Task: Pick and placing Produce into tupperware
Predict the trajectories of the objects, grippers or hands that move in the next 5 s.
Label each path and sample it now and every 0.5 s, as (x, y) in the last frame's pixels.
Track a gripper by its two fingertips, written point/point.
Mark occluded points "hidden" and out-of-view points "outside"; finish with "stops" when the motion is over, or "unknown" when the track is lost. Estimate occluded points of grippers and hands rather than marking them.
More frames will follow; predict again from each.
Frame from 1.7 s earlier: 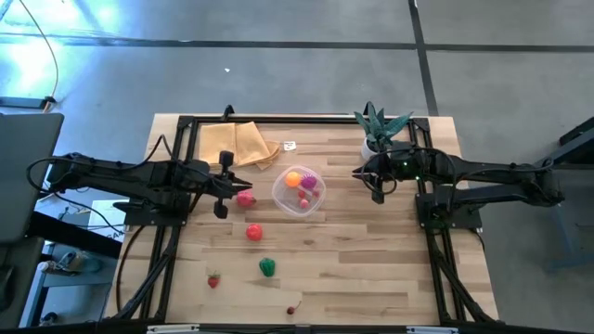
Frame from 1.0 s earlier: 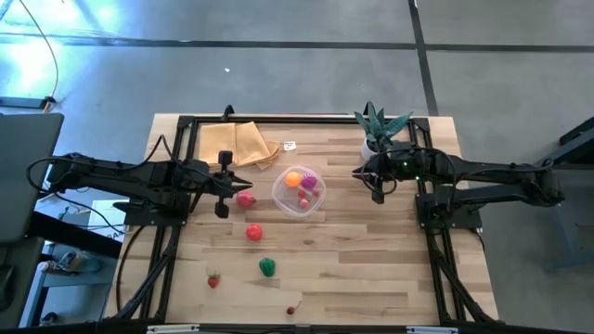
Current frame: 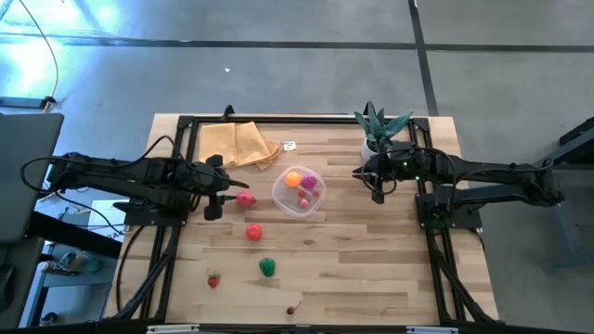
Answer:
pink dragon fruit: (245, 199) (245, 199) (245, 199) (245, 199) (245, 199) (245, 199) (245, 199) (245, 199) (245, 199) (250, 195) (262, 187)
robot's left gripper: (238, 186)/(238, 197) (238, 188)/(236, 203) (243, 188)/(241, 201) (245, 190)/(243, 203) (246, 190)/(244, 203) (246, 191)/(243, 209) (248, 193)/(245, 210) (249, 193)/(247, 208) (249, 194)/(247, 206) (249, 193)/(247, 206) (255, 187)/(253, 200)

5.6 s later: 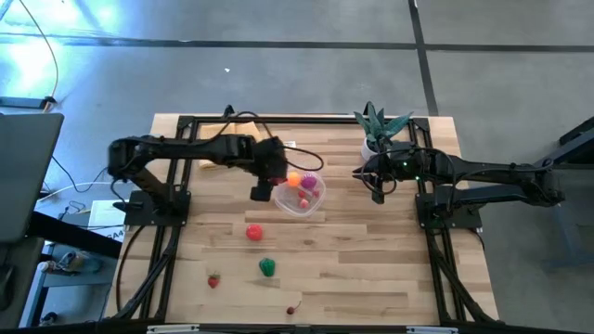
pink dragon fruit: (277, 177) (288, 182) (294, 186) (293, 189) stops
robot's left gripper: (280, 170)/(277, 184) (293, 178)/(289, 190) (296, 180)/(292, 193) (295, 184)/(291, 196) (295, 185)/(292, 198) (295, 185)/(290, 200) (296, 183)/(291, 198) (287, 185)/(283, 200) (264, 198)/(261, 215) (252, 213)/(250, 230) (251, 214)/(248, 235)

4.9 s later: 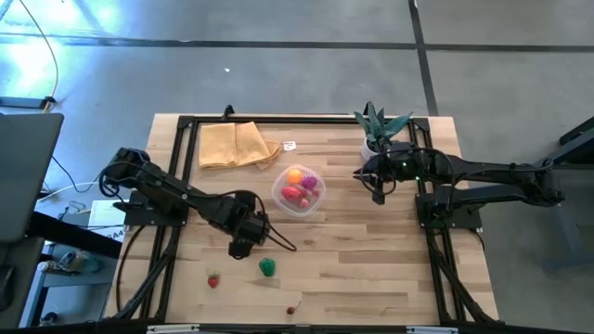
robot's left gripper: (252, 216)/(250, 235) (254, 214)/(250, 237) (256, 218)/(252, 240) (257, 222)/(253, 243) (258, 223)/(254, 244) (258, 225)/(255, 242) (257, 226)/(255, 243) (258, 226)/(256, 241) (260, 226)/(257, 240) (261, 225)/(259, 239) (274, 204)/(271, 220)

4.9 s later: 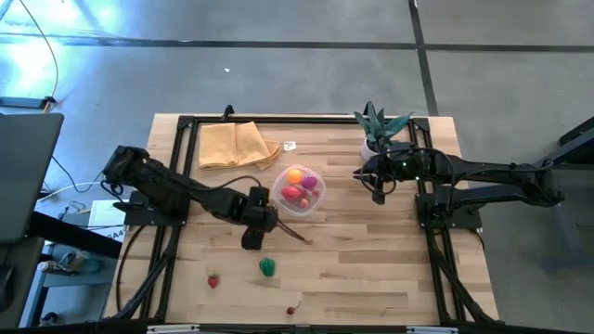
robot's left gripper: (270, 212)/(267, 227) (290, 172)/(287, 188) (299, 172)/(296, 187) (297, 173)/(294, 188) (296, 174)/(294, 188) (295, 177)/(292, 192) (295, 177)/(292, 192) (295, 176)/(292, 193) (295, 174)/(291, 193) (294, 167)/(289, 188) (274, 188)/(269, 207)

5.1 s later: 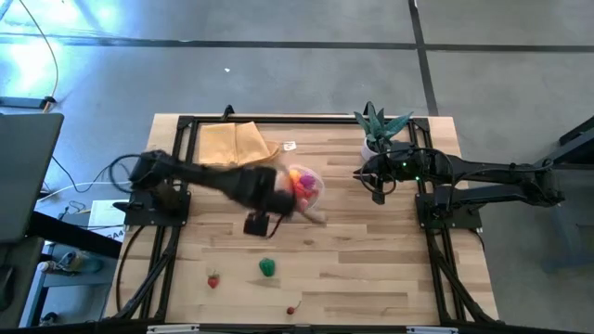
robot's left gripper: (268, 192)/(264, 212) (244, 228)/(244, 249) (221, 242)/(225, 263) (216, 259)/(233, 270) (206, 288)/(227, 287) (201, 290)/(222, 288) (204, 288)/(224, 287) (203, 287)/(222, 286) (202, 282)/(221, 282) (205, 282)/(221, 282) (207, 282)/(220, 282)

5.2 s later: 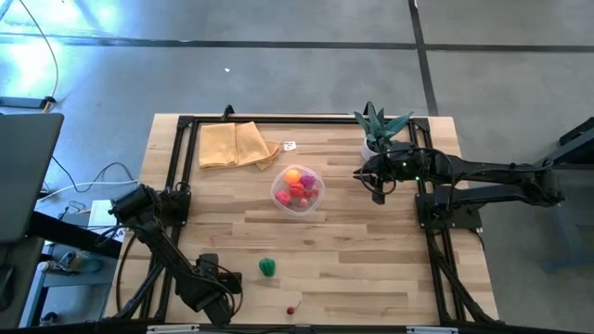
robot's left gripper: (208, 282)/(219, 282) (210, 283)/(219, 283) (213, 276)/(222, 276) (227, 234)/(236, 236) (262, 190)/(270, 196) (282, 171)/(287, 178) (283, 173)/(289, 179) (285, 178)/(290, 184) (285, 177)/(291, 186) (288, 176)/(295, 186) (268, 205)/(279, 212)

